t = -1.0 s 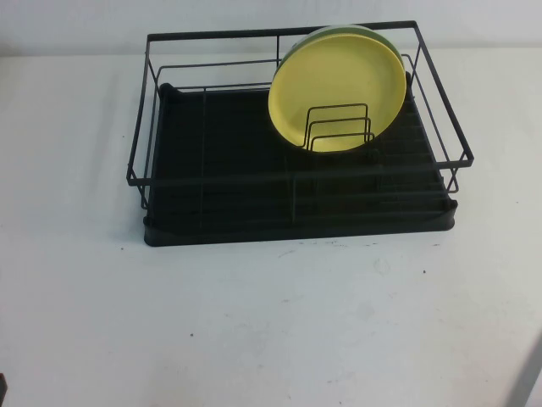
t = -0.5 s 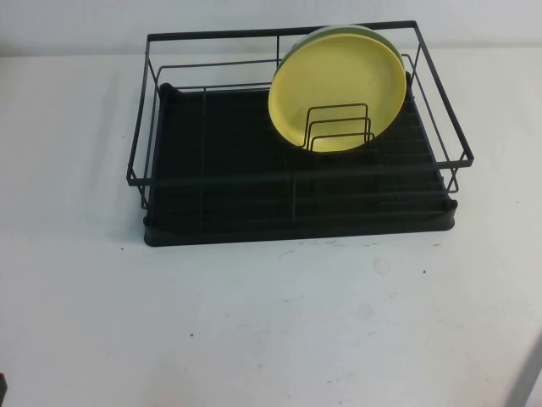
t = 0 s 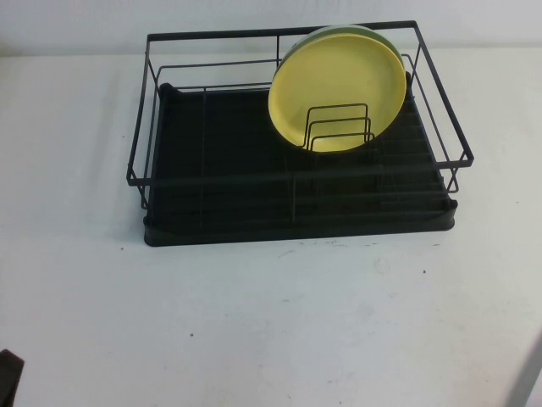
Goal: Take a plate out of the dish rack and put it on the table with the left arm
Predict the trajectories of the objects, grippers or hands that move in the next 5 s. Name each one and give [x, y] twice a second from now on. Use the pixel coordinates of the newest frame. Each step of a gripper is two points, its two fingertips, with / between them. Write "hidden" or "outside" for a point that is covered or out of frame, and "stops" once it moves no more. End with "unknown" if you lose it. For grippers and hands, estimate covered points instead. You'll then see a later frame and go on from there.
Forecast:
yellow plate: [337, 93] [337, 93] [337, 93] [337, 93] [337, 93] [337, 93] [338, 92] [340, 91] [342, 89] [352, 62] [376, 0]
robot's left gripper: [7, 365]/[7, 365] outside [15, 245]/[15, 245] [90, 41]/[108, 56] [234, 35]/[267, 60] [292, 33]/[313, 61] [315, 33]/[334, 61] [313, 42]/[333, 68] [315, 56]/[323, 67] [326, 26]/[330, 31] outside

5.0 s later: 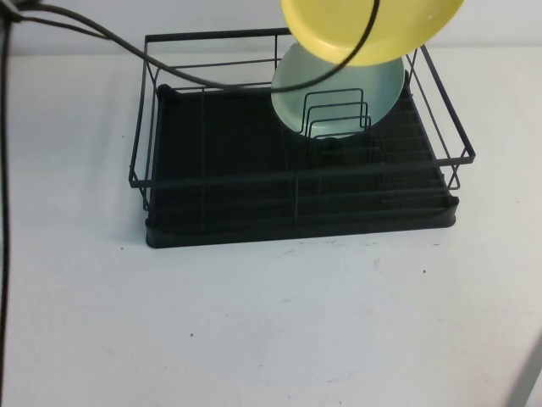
yellow plate: [376, 0] [325, 84] [306, 251] [307, 320] [311, 309] [305, 316] stops
robot's left gripper: outside outside [250, 246]/[254, 249] [263, 267]/[268, 267] [261, 284]/[268, 285] [216, 269]/[246, 283] [173, 205]/[174, 206] [158, 296]/[158, 297] [109, 256]/[110, 256] [19, 384]/[19, 384] [4, 390]/[4, 390]

